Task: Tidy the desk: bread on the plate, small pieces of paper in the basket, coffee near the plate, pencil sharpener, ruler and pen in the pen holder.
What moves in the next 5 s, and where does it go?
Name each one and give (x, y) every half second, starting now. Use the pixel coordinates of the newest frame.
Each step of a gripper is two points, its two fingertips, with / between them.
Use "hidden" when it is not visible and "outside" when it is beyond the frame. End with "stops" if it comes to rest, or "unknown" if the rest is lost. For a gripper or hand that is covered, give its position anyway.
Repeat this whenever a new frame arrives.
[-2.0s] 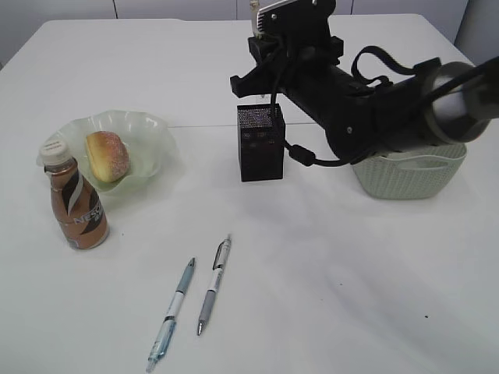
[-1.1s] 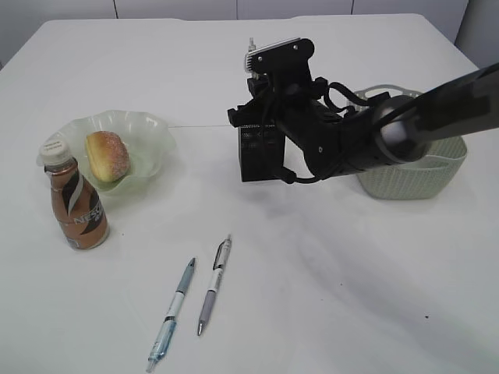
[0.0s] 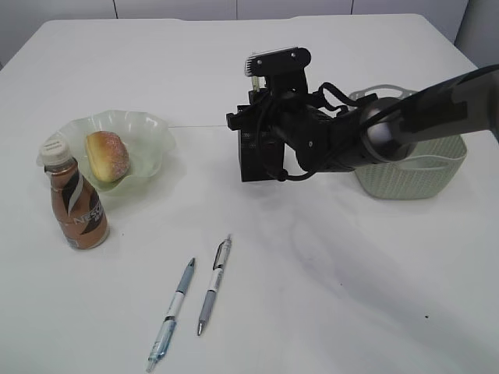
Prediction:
cream white pen: (258, 102) (253, 133) (253, 133) hidden hidden hidden hidden hidden hidden hidden hidden
robot's right gripper: (254, 99)/(261, 97) (244, 105)/(261, 101) (236, 79)/(255, 75) (242, 128)/(261, 123) (249, 249)/(272, 242) (203, 299)/(229, 303) (186, 255)/(211, 256) (188, 231)/(216, 232) (190, 250)/(222, 252) (194, 259)/(226, 262) (204, 276)/(234, 279)

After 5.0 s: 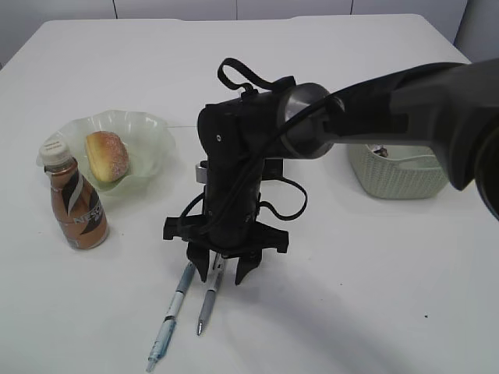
grey and white pen: (214, 284) (214, 284) (214, 284) (226, 287) (233, 288) (240, 282) (238, 238) (248, 148) (295, 57) (288, 33) (258, 43)
robot's right gripper: (203, 275)/(234, 278) (206, 280)/(236, 283) (206, 279)/(236, 283) (214, 289)/(244, 291) (221, 286)/(248, 288) (234, 291)/(240, 291) (246, 255)/(251, 253) (206, 115)/(211, 113) (271, 19)/(277, 17) (270, 43)/(275, 41) (254, 47)/(259, 46)

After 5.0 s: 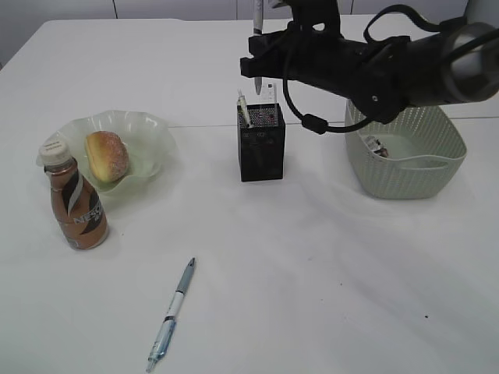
grey and white pen: (258, 41) (259, 75) (262, 104) (256, 127) (253, 136) (253, 136) (253, 136) (253, 136) (253, 136) (253, 136) hidden
robot's right gripper: (255, 45)/(260, 44) (256, 79)/(260, 77) (257, 89)/(269, 85) (263, 69)/(283, 64) (314, 91)/(338, 88) (290, 159)/(310, 161) (253, 181)/(275, 182) (273, 159)/(294, 157) (252, 160)/(274, 161) (187, 164)/(212, 171) (174, 215)/(198, 220)

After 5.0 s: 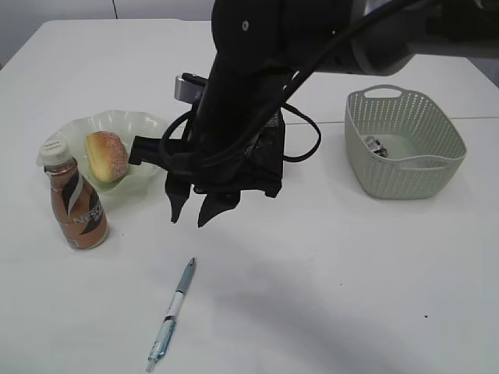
robot's right gripper: (174, 214)/(198, 219) (175, 228)/(198, 233) (203, 236)/(226, 236) (212, 243)/(235, 243) (200, 231)/(223, 235) (191, 230)/(214, 235) (189, 230)/(211, 236) (173, 230)/(195, 237) (174, 242)/(196, 248) stops

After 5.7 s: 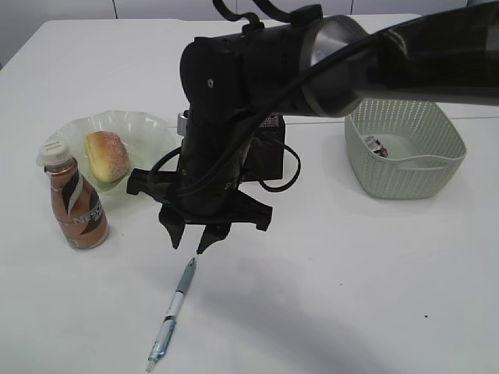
robot's right gripper: (176, 241)/(198, 247) (176, 241)/(198, 247) (176, 243)/(198, 249) (179, 248)/(201, 253) (173, 244)/(195, 250) (173, 244)/(195, 250) (171, 261)/(204, 269) (168, 272)/(202, 280) (162, 273)/(195, 280) (166, 276)/(198, 282) (164, 281)/(196, 287)

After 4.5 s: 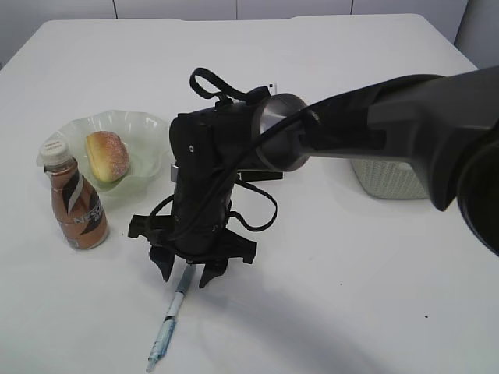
blue and white pen: (172, 315) (174, 316) (177, 318) (178, 317) (179, 316) (187, 319) (192, 319) (188, 301) (174, 260) (161, 226) (154, 199)
robot's right gripper: (166, 276)/(198, 282) (164, 281)/(196, 288) (179, 289)/(209, 293) (180, 289)/(206, 292) (174, 294)/(195, 297) (188, 297)/(202, 298) (193, 296)/(199, 297) (198, 283)/(205, 283) (169, 242)/(175, 242) (154, 201)/(161, 201) (139, 163)/(147, 163)

